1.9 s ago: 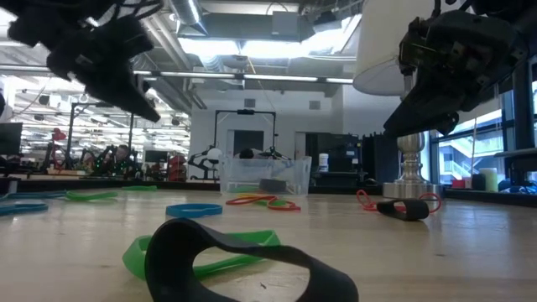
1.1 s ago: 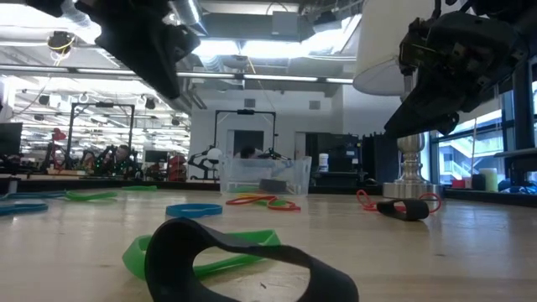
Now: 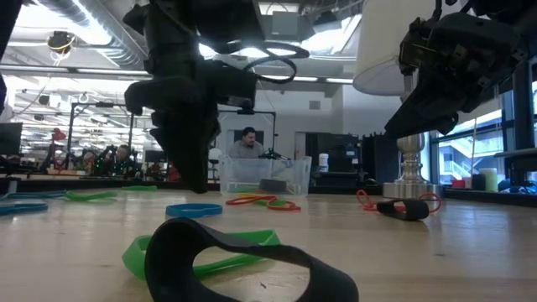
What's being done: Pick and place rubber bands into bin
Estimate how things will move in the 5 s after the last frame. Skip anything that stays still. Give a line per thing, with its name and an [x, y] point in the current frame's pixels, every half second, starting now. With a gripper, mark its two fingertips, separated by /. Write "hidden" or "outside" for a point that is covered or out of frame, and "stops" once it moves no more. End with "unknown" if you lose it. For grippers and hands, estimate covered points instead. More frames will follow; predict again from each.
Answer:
blue rubber band: [194, 210] [194, 210] [190, 206] [214, 178] [248, 144] [253, 152] [245, 177] [243, 186] stops
robot's left gripper: [201, 191]/[198, 192] [209, 201]/[204, 203] [188, 206]/[188, 206] [230, 141]/[230, 141] [250, 132]/[250, 132] [247, 140]/[248, 140] [240, 147]/[245, 147] [227, 132]/[227, 132] [195, 113]/[195, 113] [172, 141]/[172, 141] [168, 149]/[168, 149]
robot's right gripper: [387, 131]/[387, 137] [387, 131]/[387, 136] [387, 131]/[387, 136] [387, 131]/[386, 136] [387, 131]/[386, 136] [387, 131]/[386, 136] [387, 131]/[386, 136] [389, 134]/[388, 139] [389, 133]/[389, 140] [430, 148]/[430, 149] [449, 163]/[450, 166]

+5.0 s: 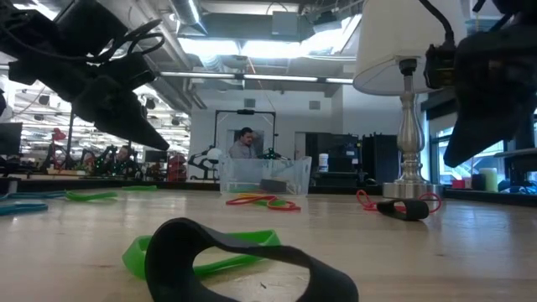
red rubber band: [399, 202] [392, 202] [381, 196] [317, 141] [252, 106] [247, 137] [249, 176] [253, 185] stops
robot's left gripper: [168, 149]/[168, 149] [176, 138]/[176, 138] [178, 134]/[178, 134] stops
robot's right gripper: [449, 163]/[450, 166] [434, 211]/[432, 209] [408, 194]/[408, 193] [333, 101]/[333, 101] [263, 65]/[263, 65] [254, 137]/[254, 137] [245, 167]/[248, 167] [246, 167]/[253, 166] [264, 140]/[264, 140] [353, 118]/[353, 118] [387, 137]/[386, 137]

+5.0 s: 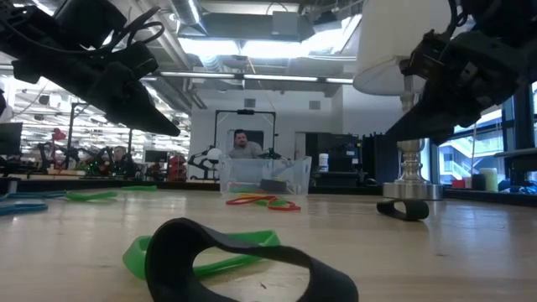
green rubber band: [91, 196] [91, 196] [91, 196] [91, 196] [96, 193] [168, 148] [227, 140] [249, 175] [246, 186] stops
robot's left gripper: [179, 134]/[179, 134] [182, 128]/[181, 128] [144, 139]/[141, 140] [114, 183]/[107, 186] [103, 200]/[100, 202] [173, 139]/[173, 139] [254, 120]/[254, 120] [249, 176]/[250, 177] [251, 157]/[254, 160] [253, 94]/[254, 94] [208, 96]/[208, 96]
robot's right gripper: [387, 137]/[386, 137] [386, 136]/[386, 137] [385, 135]/[385, 136] [384, 132]/[383, 133] [384, 132]/[383, 133] [383, 130]/[382, 131] [381, 127]/[380, 128] [381, 127]/[381, 128] stops

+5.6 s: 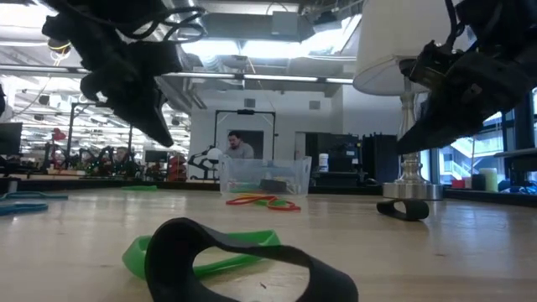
wide black rubber band: [403, 210] [403, 210] [403, 211] [404, 210] [378, 192] [314, 163] [250, 134] [250, 173] [250, 178] [250, 182] [250, 182]
robot's left gripper: [170, 146]/[170, 146] [175, 146]/[175, 146] [183, 137]/[183, 137] [187, 93]/[187, 93] [173, 100]/[173, 100] [159, 118]/[159, 118] [160, 110]/[160, 110] stops
robot's right gripper: [392, 152]/[392, 152] [377, 136]/[371, 138] [409, 212]/[387, 209] [409, 236]/[398, 232] [353, 154]/[353, 154] [271, 82]/[271, 82] [246, 127]/[246, 127] [244, 174]/[246, 173] [243, 172]/[249, 171] [255, 129]/[258, 129] [267, 93]/[267, 93]

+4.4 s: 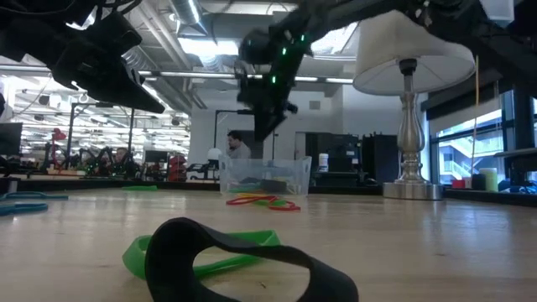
robot's left gripper: [163, 111]/[163, 111] [162, 112]/[162, 112] [162, 113]/[162, 113] [180, 107]/[180, 107] [184, 110]/[184, 110] [147, 103]/[146, 103] [64, 98]/[57, 84] outside outside outside [145, 72]/[145, 72]
robot's right gripper: [255, 140]/[260, 140] [259, 93]/[259, 93] [342, 102]/[342, 103] [387, 141]/[386, 141] [386, 139]/[386, 140] [385, 137]/[385, 138] [385, 138]/[385, 138] [383, 134]/[383, 134] [383, 132]/[382, 133] stops

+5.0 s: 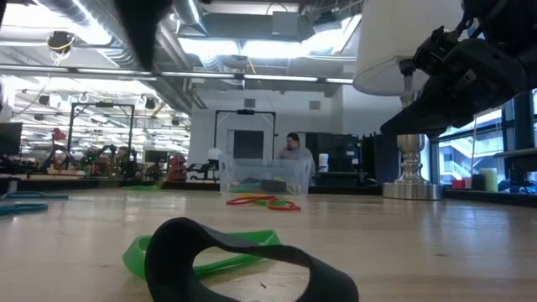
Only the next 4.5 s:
thin yellow rubber band: [136, 122] [243, 120] [272, 141] [273, 177] [275, 179] stops
robot's left gripper: [145, 72]/[145, 72] [232, 79]/[233, 79] [268, 113]/[268, 113] [264, 169]/[264, 169] [262, 176]/[269, 176] [262, 133]/[268, 132] [289, 108]/[289, 108] [268, 115]/[268, 115] [246, 98]/[246, 98] [235, 106]/[235, 106]
robot's right gripper: [381, 129]/[381, 130] [381, 129]/[381, 129] [381, 129]/[381, 129] [381, 128]/[380, 129] [381, 129]/[381, 129] [386, 139]/[385, 139] [396, 154]/[395, 155] [411, 156]/[411, 157] [396, 139]/[396, 139] [462, 123]/[462, 124]

